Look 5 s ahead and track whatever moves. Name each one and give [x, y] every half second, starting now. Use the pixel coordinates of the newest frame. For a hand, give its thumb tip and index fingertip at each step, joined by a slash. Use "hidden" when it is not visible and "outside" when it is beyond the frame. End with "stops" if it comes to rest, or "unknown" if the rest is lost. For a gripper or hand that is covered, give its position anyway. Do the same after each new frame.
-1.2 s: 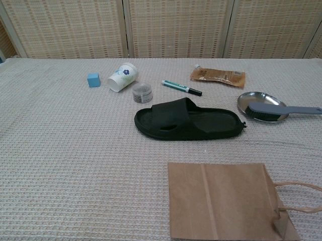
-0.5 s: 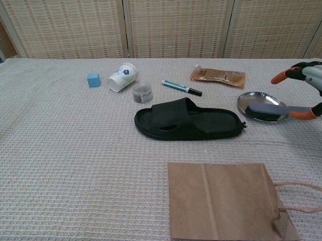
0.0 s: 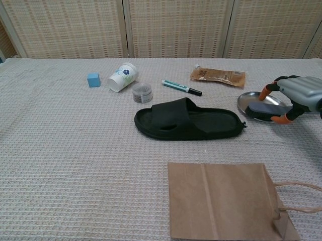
grey shoe brush: [278, 111] [283, 113] [283, 112] [281, 100] [275, 92] [267, 93] [258, 99] [242, 103] [240, 105] [236, 107] [235, 109]
left robot hand: outside outside outside [0, 128]/[31, 93] [42, 134]/[73, 103] [110, 143]/[138, 119] [127, 144]/[155, 122] [133, 145]/[160, 123] [134, 144]/[162, 122] [134, 142]/[162, 120] [134, 141]/[162, 119]
right robot hand: [272, 118]/[261, 98] [274, 120]/[267, 105] [273, 119]/[267, 104] [271, 108]/[265, 93] [265, 101]/[259, 86] [258, 101]/[250, 87] [250, 106]/[242, 93] [236, 111]/[226, 98] [236, 114]/[225, 102] [233, 117]/[221, 105] [234, 118]/[220, 106]

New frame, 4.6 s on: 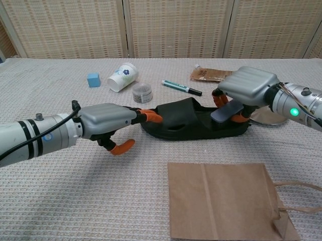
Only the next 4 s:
grey shoe brush: [234, 108] [235, 109] [227, 115] [228, 114] [242, 105] [274, 95] [285, 105] [280, 107] [277, 107]
left robot hand: [134, 142]/[162, 119] [134, 141]/[162, 118] [131, 137]/[159, 116] [130, 135]/[157, 113] [126, 132]/[153, 107] [109, 131]/[137, 99] [94, 139]/[121, 106] [93, 136]/[119, 105] [90, 137]/[117, 106]
right robot hand: [232, 118]/[219, 105] [234, 118]/[220, 106] [226, 125]/[211, 111] [227, 124]/[213, 110] [239, 114]/[226, 101] [269, 104]/[258, 91] [280, 112]/[269, 99] [275, 114]/[263, 101] [276, 108]/[251, 82]

